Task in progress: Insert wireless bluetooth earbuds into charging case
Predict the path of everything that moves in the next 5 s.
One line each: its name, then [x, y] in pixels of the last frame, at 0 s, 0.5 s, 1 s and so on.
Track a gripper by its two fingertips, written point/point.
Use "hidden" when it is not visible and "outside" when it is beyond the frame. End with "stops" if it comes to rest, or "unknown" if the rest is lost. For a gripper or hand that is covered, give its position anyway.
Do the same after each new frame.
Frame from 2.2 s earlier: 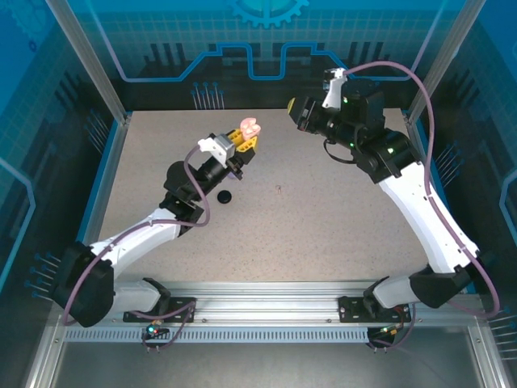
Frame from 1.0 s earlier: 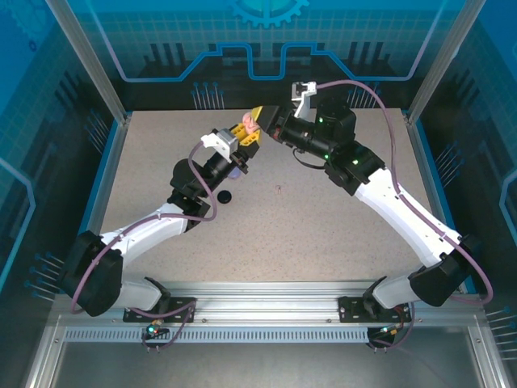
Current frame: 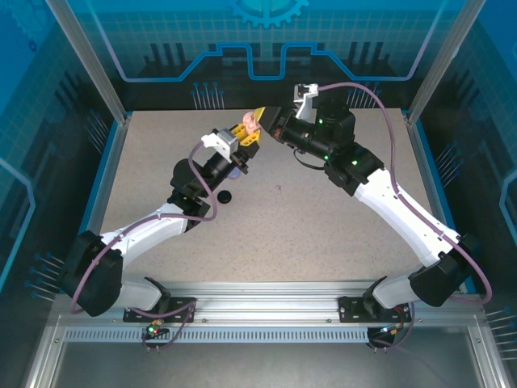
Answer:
pink charging case: [251, 123] [252, 124] [256, 127] [262, 130] stops
pink earbud: [254, 124] [255, 124] [259, 126] [265, 128] [268, 130] [267, 132] [267, 133] [269, 134] [267, 132] [270, 129] [270, 129]
robot's left gripper: [252, 124]/[258, 129] [253, 125]/[258, 129] [261, 130]/[265, 135] [265, 134]/[269, 139] [266, 134]/[270, 139] stops
robot's right gripper: [260, 111]/[261, 112] [261, 114]/[261, 115] [264, 112]/[264, 113] [281, 109]/[281, 109] [272, 119]/[273, 119] [273, 122]/[273, 122] [273, 124]/[274, 124] [275, 125]/[276, 126] [271, 124]/[282, 130] [284, 122]/[294, 125] [283, 136]/[283, 136]

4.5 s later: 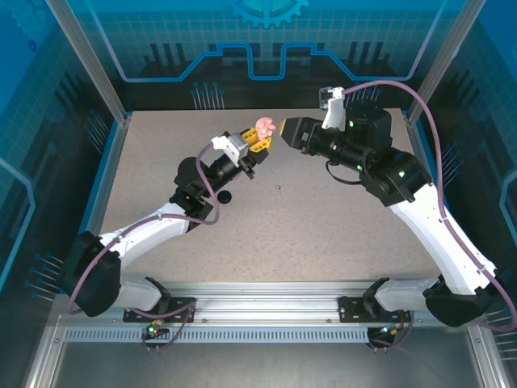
robot's right gripper: [285, 122]/[293, 125] [283, 136]/[283, 136] [269, 131]/[269, 131] [261, 128]/[262, 128] [314, 125]/[314, 125] [295, 123]/[295, 123] [275, 123]/[275, 123] [271, 127]/[271, 127] [268, 130]/[268, 130] [271, 129]/[271, 129] [269, 134]/[276, 134]

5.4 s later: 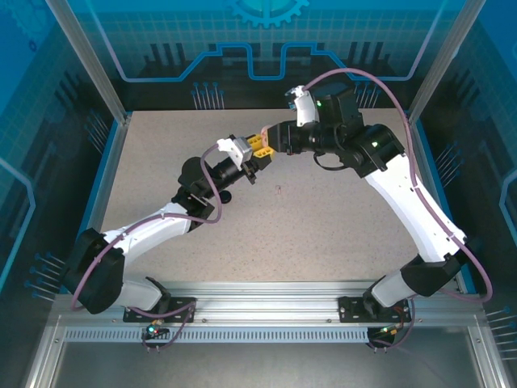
robot's right gripper: [269, 133]/[277, 133] [267, 134]/[275, 133] [266, 138]/[274, 136] [270, 136]/[273, 136] [272, 131]/[274, 131] [281, 119]/[282, 119] [283, 126]/[284, 126] [279, 129]/[279, 129] [278, 130]/[279, 130] [288, 126]/[288, 125] [286, 127]/[287, 127]

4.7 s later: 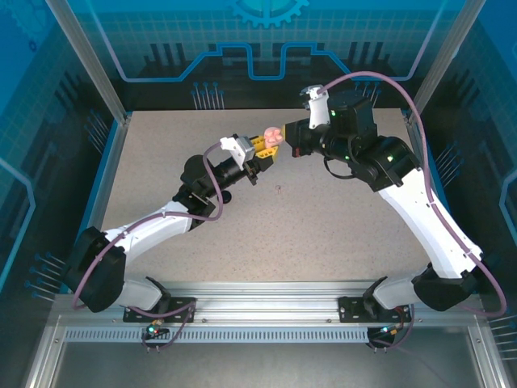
robot's right gripper: [288, 126]/[289, 126] [284, 128]/[284, 128] [281, 130]/[282, 129] [282, 130]/[282, 130] [282, 132]/[283, 132] [279, 136]/[280, 136] [290, 127]/[308, 126] [290, 133]/[290, 133] [274, 140]/[274, 140] [280, 137]/[280, 137] [299, 124]/[299, 124]

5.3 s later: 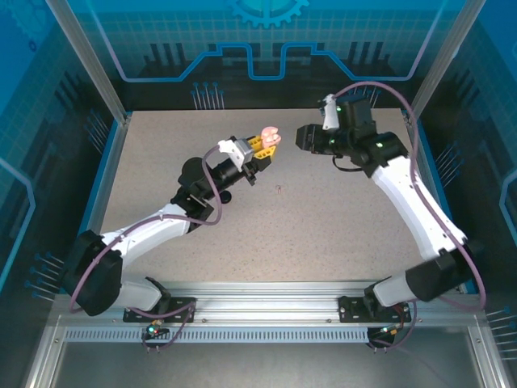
pink charging case: [270, 137] [253, 137] [242, 135] [238, 134] [238, 135] [238, 135] [238, 135] [238, 135] [238, 136] [238, 136] [242, 140]
pink earbud: [274, 138] [257, 137] [247, 135] [242, 134] [242, 135] [242, 135] [242, 135] [242, 135] [242, 136] [242, 136] [246, 140]
robot's left gripper: [269, 139]/[273, 144] [251, 138]/[256, 143] [241, 137]/[246, 141] [238, 136]/[243, 140] [237, 137]/[242, 141] [237, 136]/[242, 140] [237, 136]/[242, 140] [237, 137]/[242, 141] [238, 137]/[243, 141] [238, 137]/[243, 141] [241, 140]/[245, 145]
robot's right gripper: [300, 135]/[310, 138] [285, 175]/[299, 176] [277, 184]/[288, 183] [277, 187]/[286, 187] [277, 188]/[287, 188] [282, 193]/[291, 193] [281, 191]/[289, 192] [279, 188]/[287, 189] [280, 189]/[285, 189] [286, 189]/[289, 189] [299, 128]/[301, 128]

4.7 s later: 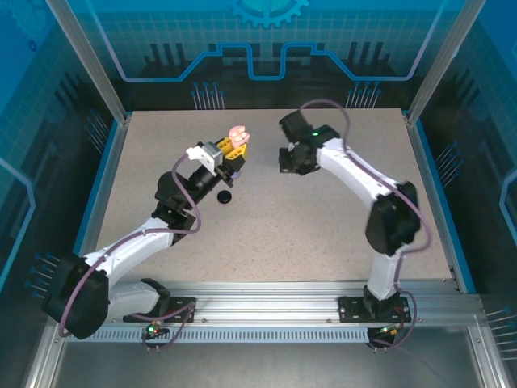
pink charging case: [238, 137] [246, 141] [258, 144] [259, 143] [259, 143] [261, 142] [262, 142] [265, 142] [269, 146] [274, 150] [275, 153]
pink earbud: [242, 137] [250, 142] [263, 144] hidden hidden hidden hidden [269, 143] [271, 145] hidden hidden
pink earbud: hidden hidden hidden [253, 145] [256, 145] [257, 145] hidden [263, 146] [265, 148] hidden hidden
robot's left gripper: [238, 138]/[243, 142] [247, 145]/[251, 150] [259, 144]/[263, 149] [260, 143]/[264, 148] [261, 144]/[265, 148] [261, 144]/[265, 149] [262, 144]/[266, 148] [263, 143]/[267, 148] [270, 148]/[273, 152] [274, 150]/[278, 154] [275, 148]/[278, 153]
robot's right gripper: [290, 166]/[292, 166] [294, 114]/[296, 114] [260, 127]/[261, 126] [257, 136]/[258, 135] [261, 133]/[262, 133] [261, 137]/[262, 136] [256, 136]/[269, 130] [285, 95]/[291, 95] [272, 119]/[273, 119] [276, 132]/[277, 132] [295, 136]/[299, 137]

